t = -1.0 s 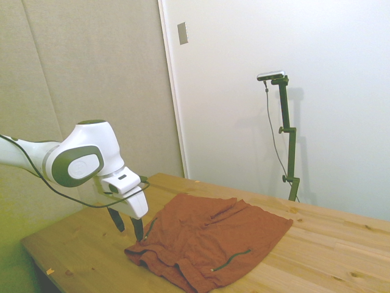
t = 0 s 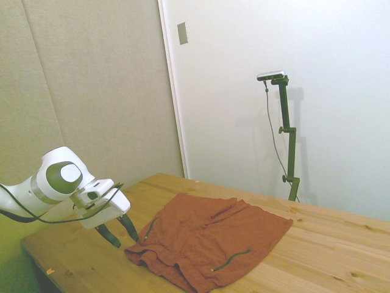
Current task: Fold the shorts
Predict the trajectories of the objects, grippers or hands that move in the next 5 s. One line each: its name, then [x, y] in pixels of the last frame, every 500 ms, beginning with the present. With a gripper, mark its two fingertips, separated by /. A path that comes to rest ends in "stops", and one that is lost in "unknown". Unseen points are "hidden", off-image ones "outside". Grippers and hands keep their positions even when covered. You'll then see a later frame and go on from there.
rust-orange shorts: [209, 239] [209, 239] [209, 239] [209, 239] [209, 239] [209, 238] [210, 238] [215, 241] stops
gripper: [136, 238]/[120, 243] [137, 243]/[121, 250] [147, 242]/[132, 250] [143, 244]/[132, 250] [139, 248]/[134, 251] [134, 243]/[134, 243] [140, 216]/[140, 216] [167, 219]/[167, 219] [194, 260]/[194, 260] [212, 275]/[208, 271] [207, 213]/[193, 213]

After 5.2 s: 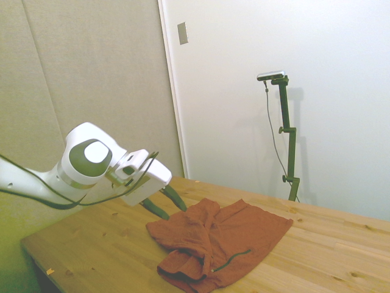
rust-orange shorts: [216, 242] [216, 242] [216, 242] [217, 242] [217, 242] [218, 242] [218, 241] [219, 241] [222, 240] [228, 241] [231, 244]
gripper: [184, 209]/[171, 215] [159, 210]/[146, 224] [158, 214]/[145, 226] [164, 217]/[150, 229] [169, 216]/[155, 228] [170, 219]/[162, 225] [168, 216]/[166, 217] [170, 213]/[170, 213] [201, 183]/[201, 183] [249, 175]/[249, 175] [281, 187]/[281, 187]

